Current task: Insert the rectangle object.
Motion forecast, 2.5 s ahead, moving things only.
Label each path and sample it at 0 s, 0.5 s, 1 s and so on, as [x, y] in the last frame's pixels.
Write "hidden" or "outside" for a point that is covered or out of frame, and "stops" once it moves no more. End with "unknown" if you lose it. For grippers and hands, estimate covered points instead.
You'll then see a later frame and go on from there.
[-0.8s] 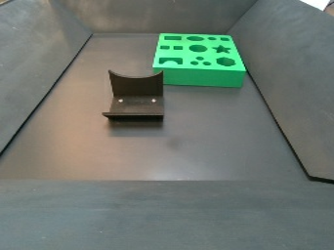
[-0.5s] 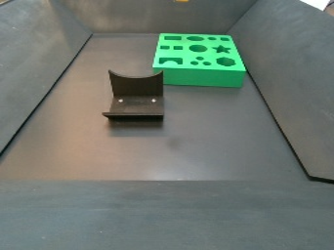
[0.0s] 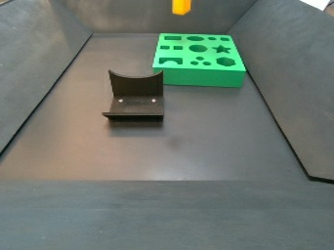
yellow rectangular block: [181, 7] [181, 10] [181, 13] [179, 15] [177, 18] [174, 20]

